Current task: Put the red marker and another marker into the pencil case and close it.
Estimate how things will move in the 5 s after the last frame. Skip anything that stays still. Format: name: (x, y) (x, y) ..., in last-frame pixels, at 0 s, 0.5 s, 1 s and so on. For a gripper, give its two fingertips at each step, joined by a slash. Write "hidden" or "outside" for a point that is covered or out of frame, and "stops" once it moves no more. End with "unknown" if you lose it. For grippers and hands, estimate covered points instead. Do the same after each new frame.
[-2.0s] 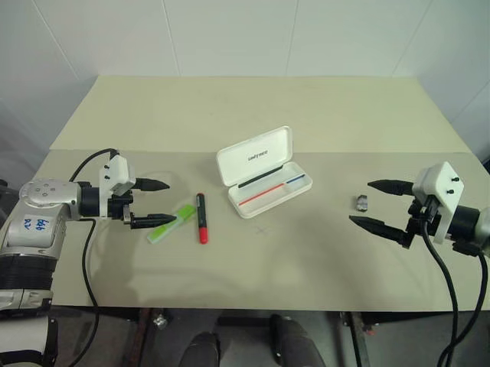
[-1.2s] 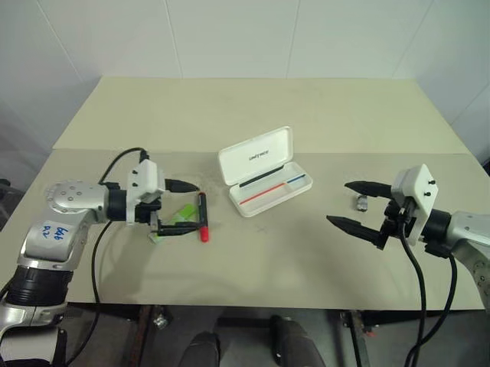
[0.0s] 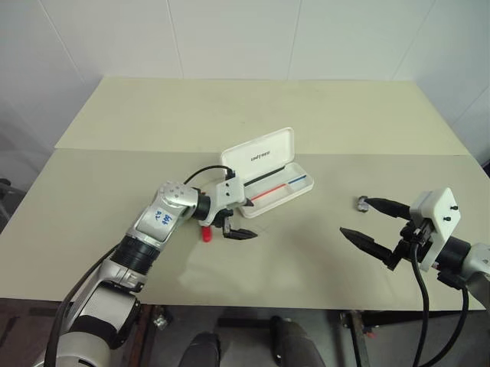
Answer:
white pencil case: (267, 174) (263, 167) (267, 159) (275, 183) (281, 194) (288, 200) (294, 204) stops
small grey pencil sharpener: (363, 204) (361, 203) (361, 203) (366, 205) (368, 206) stops
left gripper: (254, 205)/(258, 236) (250, 213)/(252, 219) (247, 206)/(248, 212) (242, 215)/(241, 223) (243, 221)/(241, 229) (248, 226)/(246, 233) (254, 228)/(251, 237) (258, 222)/(253, 245) (262, 217)/(255, 252) (266, 227)/(258, 265) (279, 217)/(273, 258)
right gripper: (364, 200)/(339, 228) (364, 199)/(339, 227) (363, 197)/(339, 226) (378, 205)/(351, 232) (392, 210)/(362, 236) (392, 211)/(363, 238) (393, 212)/(363, 238) (393, 211)/(362, 237) (392, 211)/(362, 236) (392, 207)/(361, 233) (390, 207)/(359, 233)

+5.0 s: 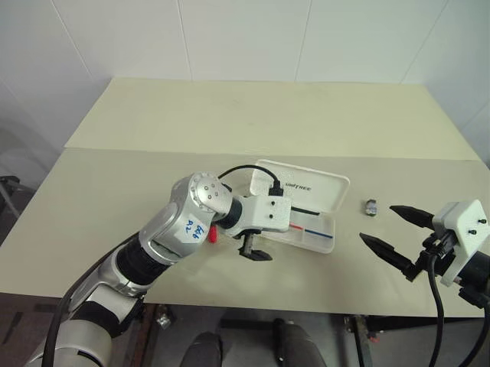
red and black marker: (211, 218) (211, 218) (213, 218) (211, 218) (211, 218) (210, 219) (210, 215) (217, 194) (243, 165) (285, 165) (306, 183)
left gripper: (279, 217)/(273, 258) (260, 151)/(277, 187) (207, 181)/(241, 195) (200, 209)/(238, 217) (201, 221)/(233, 228) (202, 222)/(224, 228) (205, 219)/(214, 222) (210, 197)/(220, 200) (234, 165)/(242, 171) (274, 162)/(275, 172) (294, 176)/(292, 188)
right gripper: (390, 207)/(359, 233) (375, 193)/(347, 222) (348, 213)/(331, 253) (355, 218)/(339, 257) (360, 215)/(343, 253) (361, 213)/(344, 250) (362, 211)/(343, 247) (363, 209)/(344, 245) (369, 207)/(346, 242) (377, 202)/(351, 238) (385, 211)/(358, 249)

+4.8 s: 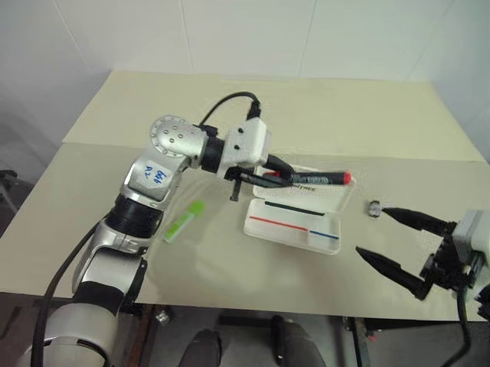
white pencil case: (299, 207) (297, 206) (295, 206) (293, 205) (293, 205) (292, 206) (291, 206) (291, 206) (288, 205) (282, 204) (280, 205)
red and black marker: (307, 178) (303, 191) (300, 203) (296, 214) (291, 215) (289, 216) (288, 216) (288, 216) (285, 215) (280, 214) (278, 215)
green translucent marker: (184, 222) hidden hidden hidden hidden hidden hidden (178, 223) (173, 224) (165, 227) (164, 228)
small grey pencil sharpener: (374, 209) (372, 207) (369, 205) (367, 204) (367, 204) (367, 204) (366, 204) (366, 204) (362, 203) (356, 201) (354, 201)
left gripper: (295, 171)/(293, 183) (292, 183)/(290, 195) (290, 195)/(287, 206) (288, 206)/(285, 216) (288, 200)/(283, 219) (272, 185)/(273, 207) (245, 162)/(258, 185) (205, 165)/(231, 183) (165, 196)/(196, 206) (158, 208)/(180, 215) (158, 212)/(177, 217)
right gripper: (381, 209)/(355, 247) (390, 214)/(362, 252) (399, 219)/(368, 257) (410, 216)/(376, 253) (413, 216)/(376, 250) (404, 216)/(370, 251) (387, 215)/(360, 253) (372, 212)/(353, 254) (358, 210)/(349, 256) (348, 211)/(343, 256) (347, 208)/(341, 252)

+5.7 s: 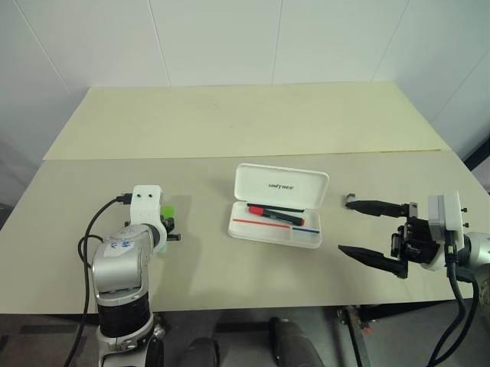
white pencil case: (278, 206) (285, 207) (292, 207) (289, 205) stops
red and black marker: (276, 216) (283, 217) (289, 217) (286, 216) stops
green translucent marker: (163, 229) (172, 197) (195, 177) (246, 215) (273, 217) (276, 217) (272, 221) (268, 222) (266, 223) (266, 226) (266, 228)
small grey pencil sharpener: (351, 201) (358, 203) (367, 205) (364, 204) (360, 202) stops
left gripper: (158, 219)/(173, 220) (168, 187)/(182, 190) (195, 165)/(207, 172) (256, 206)/(257, 222) (285, 209)/(284, 226) (287, 210)/(285, 226) (284, 213)/(281, 229) (281, 215)/(278, 230) (279, 216)/(276, 232) (281, 213)/(276, 234) (282, 209)/(276, 237)
right gripper: (345, 205)/(338, 246) (349, 205)/(340, 246) (355, 206)/(343, 247) (364, 212)/(347, 253) (367, 213)/(348, 252) (367, 216)/(349, 255) (367, 221)/(349, 262) (371, 221)/(355, 264) (375, 215)/(363, 258) (373, 212)/(360, 255) (372, 210)/(357, 251)

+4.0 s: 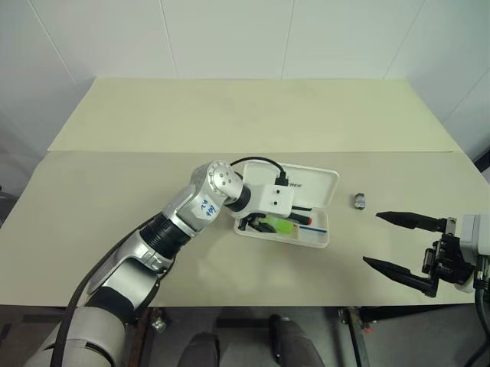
green translucent marker: (266, 223) (266, 226) (266, 228) (266, 229) (265, 229) (264, 229) (262, 229) stops
small grey pencil sharpener: (359, 201) (359, 201) (359, 201) (359, 201) (358, 201) (357, 200) (355, 199) (354, 199) (361, 199) (365, 190) (359, 212)
left gripper: (279, 216)/(276, 232) (281, 213)/(276, 234) (282, 209)/(276, 237) (294, 200)/(289, 237) (294, 197)/(290, 238) (279, 201)/(274, 244) (259, 195)/(254, 237) (246, 187)/(240, 228) (244, 187)/(239, 229) (245, 187)/(240, 228) (242, 189)/(236, 231)
right gripper: (375, 215)/(363, 258) (373, 212)/(360, 255) (372, 210)/(357, 251) (375, 212)/(356, 250) (391, 205)/(364, 234) (422, 188)/(383, 198) (396, 189)/(363, 195) (372, 191)/(344, 196) (367, 194)/(356, 199) (370, 187)/(360, 189) (362, 208)/(352, 211)

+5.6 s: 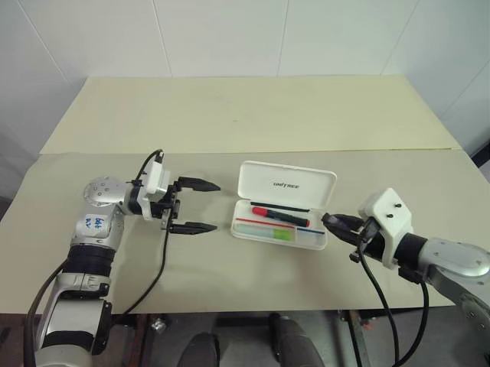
white pencil case: (283, 205) (286, 206) (286, 206) (286, 204) (287, 204) (287, 204) (287, 204) (287, 204) (288, 206) (286, 217) (285, 223)
small grey pencil sharpener: (330, 219) (311, 240) (310, 232) (313, 236) stops
left gripper: (220, 189)/(217, 227) (207, 188)/(205, 226) (210, 188)/(207, 228) (211, 188)/(209, 228) (217, 184)/(216, 222) (226, 157)/(229, 193) (238, 152)/(241, 179) (247, 158)/(247, 172) (255, 166)/(254, 171) (258, 185)/(257, 190) (248, 198)/(248, 203)
right gripper: (332, 215)/(322, 221) (311, 234)/(303, 243) (309, 226)/(302, 236) (309, 219)/(298, 245) (317, 208)/(300, 241) (336, 190)/(312, 225) (361, 190)/(332, 223) (385, 192)/(352, 225) (404, 195)/(369, 227) (406, 198)/(370, 229) (407, 199)/(371, 230)

